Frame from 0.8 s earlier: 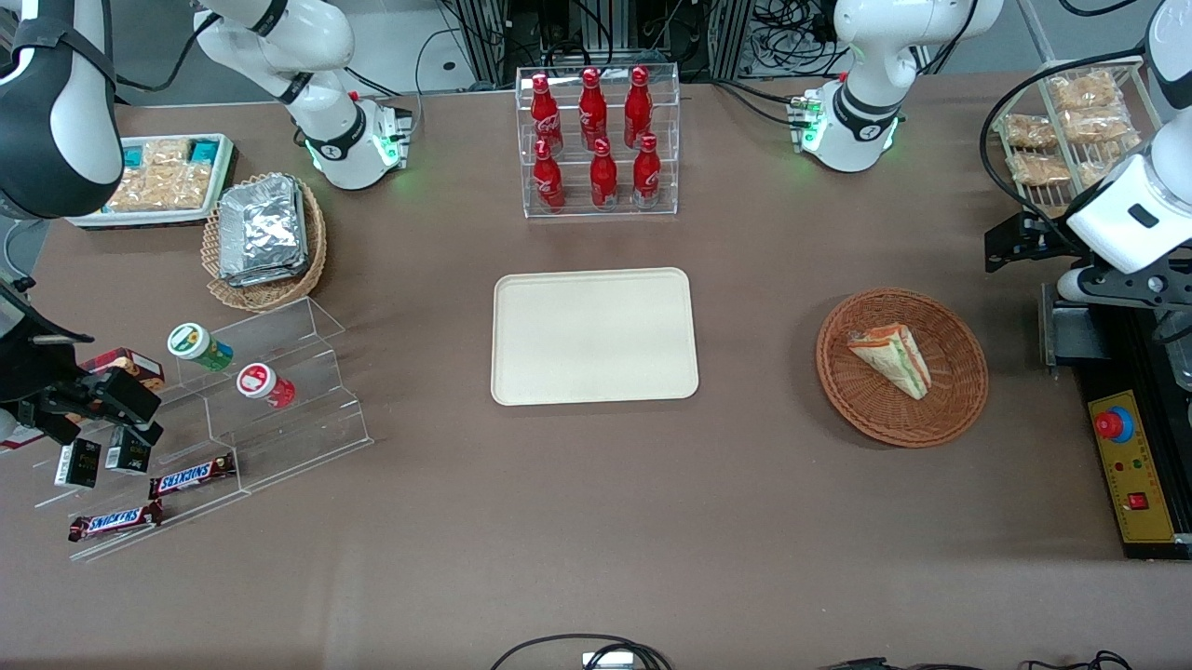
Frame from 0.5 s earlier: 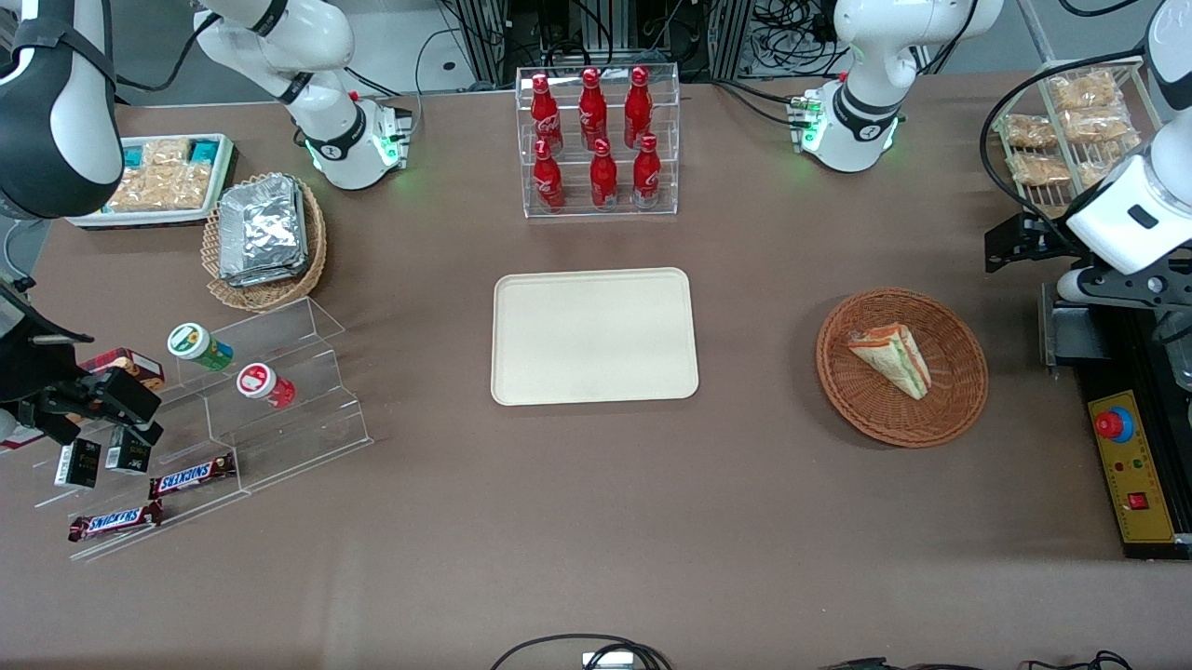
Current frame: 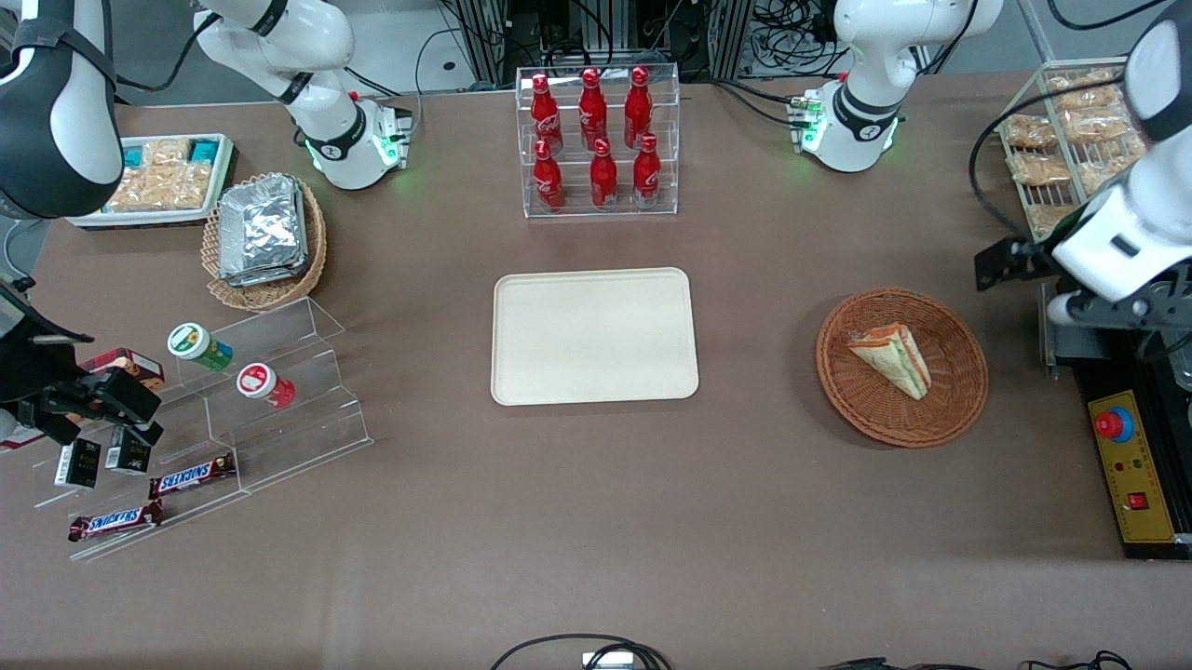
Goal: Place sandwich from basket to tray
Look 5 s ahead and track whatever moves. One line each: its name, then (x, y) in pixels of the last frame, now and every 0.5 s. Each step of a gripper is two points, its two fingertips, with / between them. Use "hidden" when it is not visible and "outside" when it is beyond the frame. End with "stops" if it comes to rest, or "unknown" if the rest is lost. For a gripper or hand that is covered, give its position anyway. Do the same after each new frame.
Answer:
wrapped triangular sandwich: (894, 357) (894, 357) (894, 357) (894, 357) (894, 357) (894, 357) (894, 357) (904, 360) (883, 362) (793, 350) (720, 342)
gripper: (982, 285)/(1058, 288) (938, 336)/(1000, 326) (909, 354)/(957, 329) (888, 361)/(928, 331) (878, 361)/(915, 331) (874, 364)/(906, 335) (879, 359)/(893, 345) (900, 353)/(908, 345) (871, 351)/(882, 345) (773, 325)/(784, 322) (710, 319)/(722, 318)

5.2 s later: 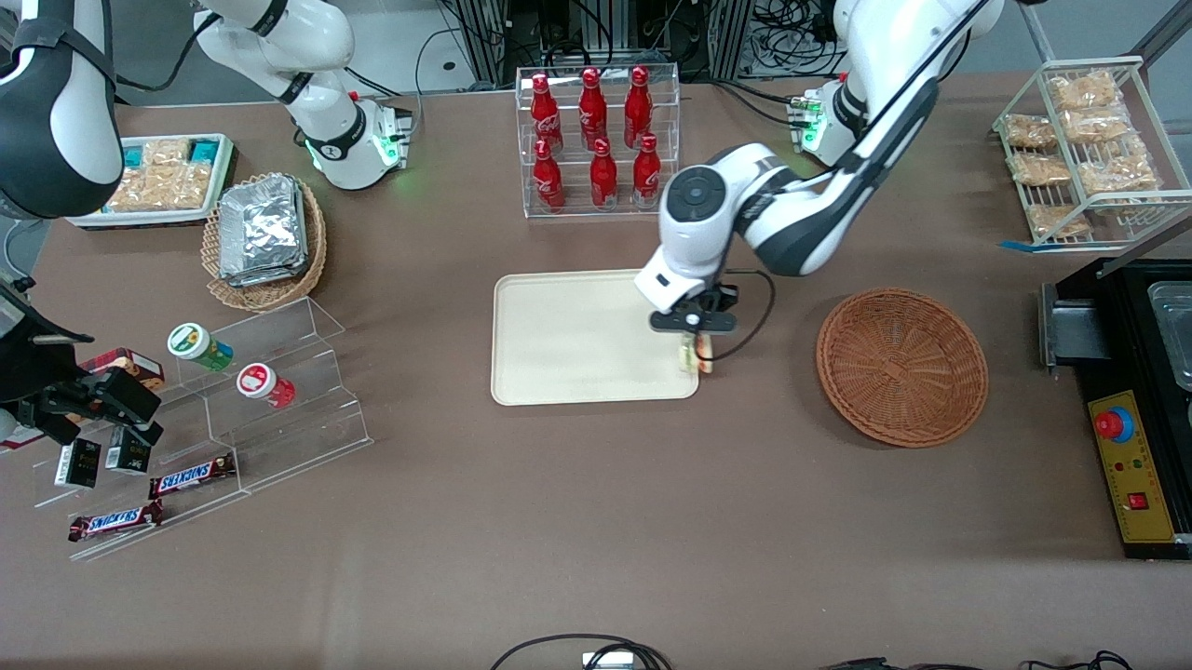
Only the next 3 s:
wrapped triangular sandwich: (695, 339) (662, 330) (654, 324) stops
gripper: (688, 315)/(699, 315) (655, 308)/(665, 308) (641, 307)/(660, 308) (626, 323)/(675, 323) (680, 366)/(732, 355) (774, 390)/(829, 364) (831, 383)/(889, 356)

